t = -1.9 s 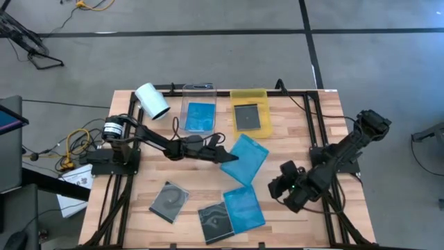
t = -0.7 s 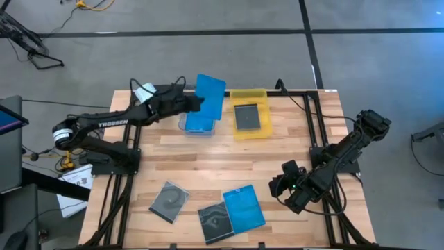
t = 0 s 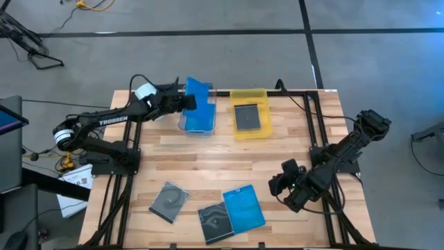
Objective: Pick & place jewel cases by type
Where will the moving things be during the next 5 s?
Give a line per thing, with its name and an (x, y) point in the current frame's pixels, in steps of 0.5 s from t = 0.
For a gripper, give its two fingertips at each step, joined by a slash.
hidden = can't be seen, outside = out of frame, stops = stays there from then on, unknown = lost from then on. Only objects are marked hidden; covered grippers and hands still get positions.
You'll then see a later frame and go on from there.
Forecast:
blue translucent disc case: (196, 99) (198, 101) (198, 103) (199, 105) (200, 107) (199, 108) (200, 109) (200, 113) stops
robot's left gripper: (193, 100)/(194, 99) (194, 102)/(195, 101) (195, 103)/(196, 103) (198, 107)/(199, 107) (198, 108)/(200, 108) (197, 108)/(201, 108) (195, 110)/(200, 111) (193, 100)/(198, 101) (201, 109)/(206, 111) (209, 130)/(212, 133) (205, 155)/(207, 160)
robot's right gripper: (273, 177)/(277, 175) (272, 175)/(276, 173) (271, 173)/(275, 171) (270, 172)/(274, 171) (270, 173)/(274, 171) (271, 173)/(274, 171) (271, 173)/(274, 171) (270, 173)/(274, 171) (268, 175)/(271, 173) (258, 185)/(260, 181) (257, 201)/(259, 197)

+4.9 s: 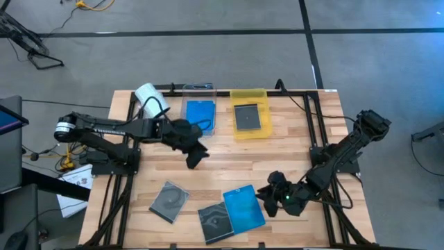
black CD jewel case: (169, 202) (169, 202) (169, 202) (169, 202) (169, 202) (169, 202) (170, 201) (175, 199) (184, 191) (193, 182) (203, 175)
robot's left gripper: (208, 150)/(210, 154) (188, 182)/(188, 188) (165, 204)/(165, 211) (155, 212)/(157, 219) (152, 218)/(155, 224) (155, 217)/(159, 221) (158, 213)/(161, 218) (163, 210)/(167, 214) (169, 197)/(173, 201) (176, 185)/(180, 190) (185, 177)/(188, 182)
robot's right gripper: (256, 196)/(258, 192) (251, 211)/(253, 207) (243, 203)/(244, 199) (230, 190)/(231, 186) (226, 186)/(226, 182) (225, 186)/(226, 182) (225, 186)/(226, 182) (226, 186)/(226, 182) (228, 188)/(228, 184) (228, 188)/(229, 184) (231, 186)/(232, 182)

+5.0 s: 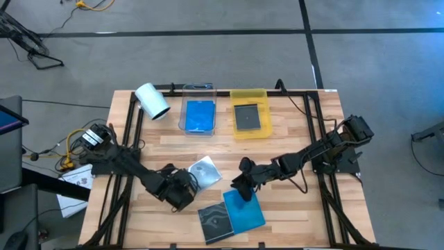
black CD jewel case: (203, 175) (210, 170) (213, 168) (215, 167) stops
robot's left gripper: (185, 177)/(188, 182) (192, 170)/(195, 175) (196, 164)/(198, 170) (191, 159)/(193, 165) (195, 166)/(199, 170) (196, 165)/(199, 169) (199, 160)/(201, 163) (188, 158)/(191, 158) (186, 160)/(191, 158) (192, 166)/(198, 165) (201, 170)/(208, 169)
robot's right gripper: (231, 186)/(232, 182) (232, 174)/(234, 171) (235, 165)/(237, 162) (234, 165)/(237, 163) (234, 167)/(237, 164) (236, 172)/(239, 169) (232, 170)/(234, 167) (232, 171)/(234, 168) (232, 165)/(234, 163) stops

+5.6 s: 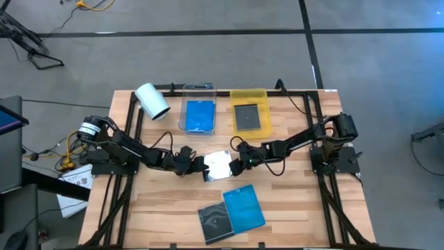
robot's right gripper: (231, 168)/(234, 166) (229, 169)/(231, 167) (230, 169)/(233, 167) (227, 171)/(229, 169) (230, 166)/(231, 162) (241, 165)/(241, 161) (236, 166)/(236, 161) (234, 168)/(234, 164) stops

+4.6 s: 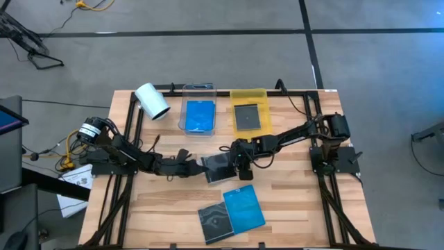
robot's left gripper: (206, 169)/(210, 168) (205, 167)/(209, 168) (207, 166)/(210, 168) (209, 161)/(212, 162) (208, 160)/(212, 161) (206, 163)/(209, 162) (209, 163)/(211, 163) stops
robot's right gripper: (237, 170)/(237, 166) (236, 170)/(235, 166) (236, 171)/(235, 166) (234, 171)/(234, 166) (234, 171)/(233, 166) (234, 171)/(233, 166) (234, 171)/(234, 166) (234, 169)/(235, 165) (242, 166)/(243, 162) (261, 146)/(264, 142) (261, 146)/(263, 142)

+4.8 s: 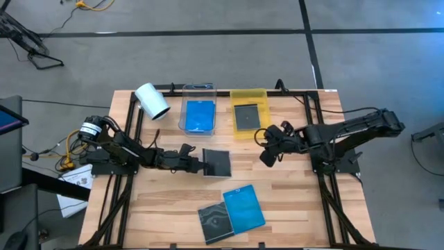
black CD jewel case: (216, 163) (218, 165) (220, 165) (223, 164) (231, 162) (246, 158) (248, 131) (249, 112) (250, 109) (250, 105) (250, 111)
robot's left gripper: (209, 165)/(210, 165) (210, 165)/(210, 165) (210, 166)/(211, 166) (213, 164)/(213, 164) (220, 161)/(219, 162) (234, 155)/(234, 155) (240, 129)/(240, 130) (234, 99)/(234, 99) (235, 96)/(236, 96) (247, 93)/(247, 93) (251, 99)/(252, 100)
robot's right gripper: (262, 144)/(265, 140) (260, 149)/(262, 144) (260, 148)/(262, 144) (262, 151)/(265, 147) (275, 151)/(278, 148) (283, 155)/(287, 151) (291, 165)/(294, 161) (292, 170)/(294, 165) (287, 162)/(290, 158) (285, 158)/(289, 155) (285, 158)/(289, 155)

